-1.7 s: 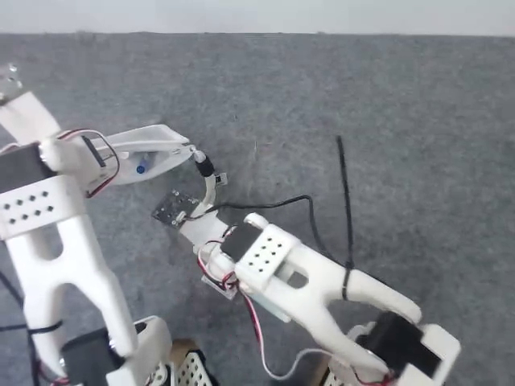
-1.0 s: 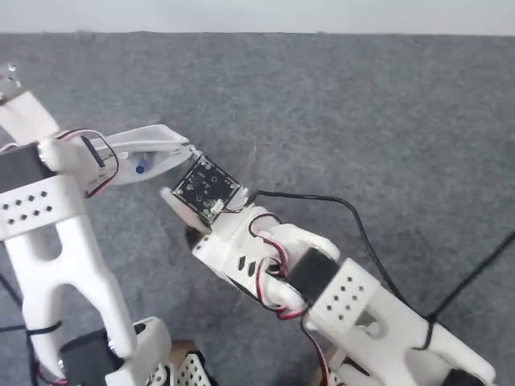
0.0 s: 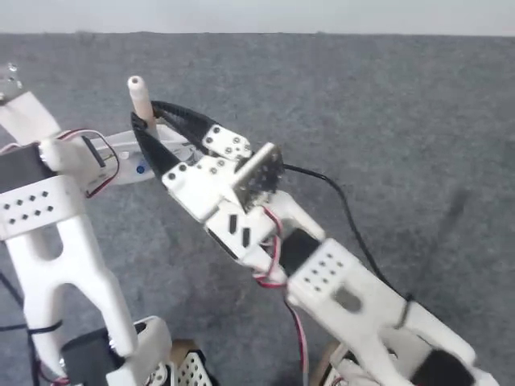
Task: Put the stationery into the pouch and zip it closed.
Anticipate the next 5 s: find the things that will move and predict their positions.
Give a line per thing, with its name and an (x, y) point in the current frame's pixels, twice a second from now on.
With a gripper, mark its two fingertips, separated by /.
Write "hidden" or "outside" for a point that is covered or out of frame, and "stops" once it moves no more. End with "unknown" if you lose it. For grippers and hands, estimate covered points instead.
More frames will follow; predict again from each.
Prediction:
pastel pink and blue pen: (147, 119) (144, 137) (148, 153) (147, 157) (145, 157) (139, 156) (136, 150) (135, 148) (134, 146) (134, 146) (130, 149)
dark blue pen: (143, 163) (137, 162) (128, 162) (123, 162) (120, 159) (112, 157) (113, 154) stops
right gripper: (132, 112)/(151, 102) (130, 130)/(147, 120) (138, 142)/(160, 121) (145, 151)/(167, 126) (135, 173)/(143, 166) (137, 172)/(141, 169) (145, 165)/(150, 162) (151, 162)/(155, 159) (158, 160)/(162, 157) (157, 146)/(161, 142) (151, 152)/(155, 149)

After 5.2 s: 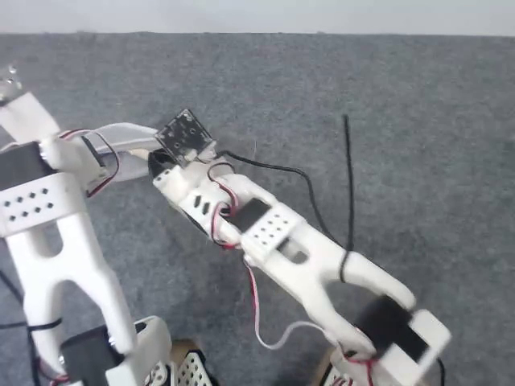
pastel pink and blue pen: (128, 150) (134, 147) (134, 147) (134, 147) (134, 147) (134, 147) (134, 147) (134, 147) (134, 147) (135, 149) (144, 152)
right gripper: (149, 154)/(153, 151) (167, 148)/(171, 145) (174, 157)/(187, 148) (182, 166)/(204, 150) (183, 161)/(210, 142) (189, 146)/(209, 133) (186, 146)/(204, 133) (183, 145)/(198, 133) (185, 146)/(199, 135) (187, 154)/(200, 144) (194, 176)/(205, 166)

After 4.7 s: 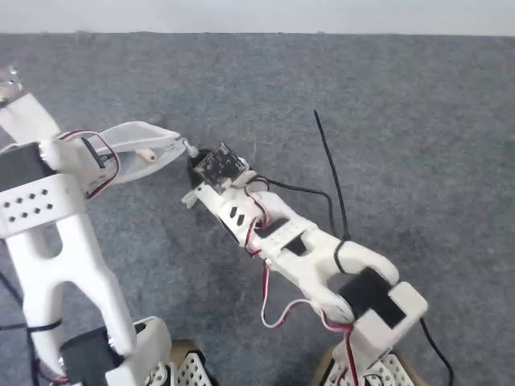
translucent zipper pouch: (130, 153) (138, 154) (146, 155) (171, 156) (219, 155) (256, 169) (278, 162) (268, 158) (270, 156) (257, 156) (257, 158)
pastel pink and blue pen: (135, 150) (150, 154) (164, 159) (186, 165) (219, 173) (250, 176) (288, 159) (271, 147) (270, 146) (257, 144) (257, 145)
dark blue pen: (113, 155) hidden hidden hidden hidden (254, 170) hidden hidden hidden (265, 149) (265, 149)
left gripper: (101, 159)/(105, 163) (110, 159)/(115, 162) (119, 158)/(124, 161) (140, 157)/(153, 161) (177, 154)/(212, 165) (181, 143)/(232, 159) (158, 154)/(211, 175) (184, 174)/(237, 202) (215, 191)/(264, 220) (220, 189)/(270, 222) (202, 175)/(257, 201)
right gripper: (188, 158)/(200, 150) (198, 187)/(209, 178) (207, 217)/(218, 206) (212, 234)/(223, 223) (209, 233)/(220, 223) (222, 216)/(233, 206) (249, 166)/(262, 154) (247, 161)/(260, 150) (245, 158)/(258, 148) stops

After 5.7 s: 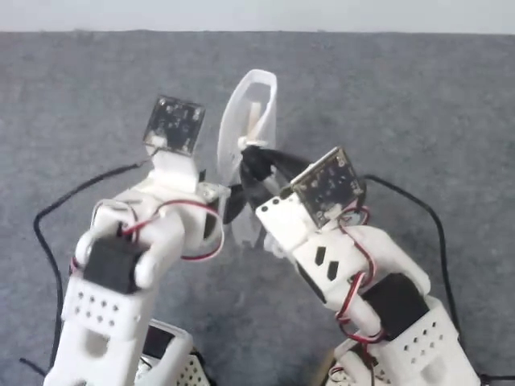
translucent zipper pouch: (249, 154) (249, 154) (250, 154) (250, 154) (250, 154) (250, 154) (249, 154) (248, 154) (248, 153) (256, 140) (279, 147)
pastel pink and blue pen: (251, 142) (252, 143) (252, 143) (253, 144) (253, 145) (253, 146) (252, 148) (252, 150) (253, 150) (255, 141) (274, 152)
dark blue pen: (257, 153) (257, 154) (257, 156) (256, 160) (255, 165) (254, 168) (253, 170) (253, 170) (254, 168) (258, 161) (272, 157)
left gripper: (206, 169)/(252, 186) (211, 168)/(249, 183) (216, 168)/(245, 180) (218, 167)/(238, 174) (219, 167)/(232, 169) (219, 167)/(231, 168) (217, 167)/(229, 167) (214, 165)/(225, 166) (214, 165)/(224, 165) (212, 165)/(219, 166) (212, 165)/(216, 166)
right gripper: (241, 158)/(255, 148) (239, 159)/(254, 149) (238, 160)/(253, 149) (240, 148)/(255, 139) (245, 127)/(261, 118) (255, 101)/(270, 94) (266, 81)/(281, 75) (277, 68)/(293, 60) (280, 57)/(295, 49) (299, 49)/(314, 42) (335, 60)/(358, 57)

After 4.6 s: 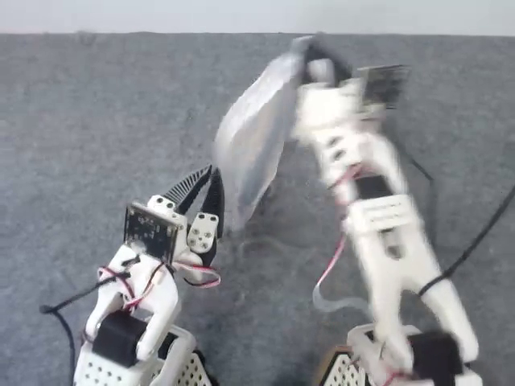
translucent zipper pouch: (257, 137) (282, 157) (304, 186) (313, 191) stops
pastel pink and blue pen: (256, 138) (277, 160) (310, 184) (328, 189) stops
dark blue pen: (258, 159) (274, 162) (300, 181) (314, 187) stops
green and white glue stick: hidden (249, 203) (266, 204) (277, 205) stops
tan pencil: hidden (265, 174) (277, 180) (285, 185) stops
eraser with barcode: hidden (262, 227) (280, 225) (292, 224) stops
left gripper: (212, 165)/(218, 166) (212, 165)/(216, 166) (212, 165)/(219, 167) (209, 166)/(217, 168) (204, 167)/(210, 168) (200, 167)/(204, 168) (198, 166)/(202, 167) (198, 166)/(202, 167) (198, 166)/(202, 167) (205, 184)/(209, 185) (200, 207)/(204, 208)
right gripper: (304, 47)/(319, 40) (331, 63)/(359, 61) (330, 77)/(351, 77) (336, 102)/(347, 102) (340, 135)/(349, 135) (344, 168)/(351, 167) (344, 199)/(348, 198) (339, 228)/(343, 227) (339, 255)/(343, 254) (339, 264)/(343, 263) (339, 265)/(343, 264)

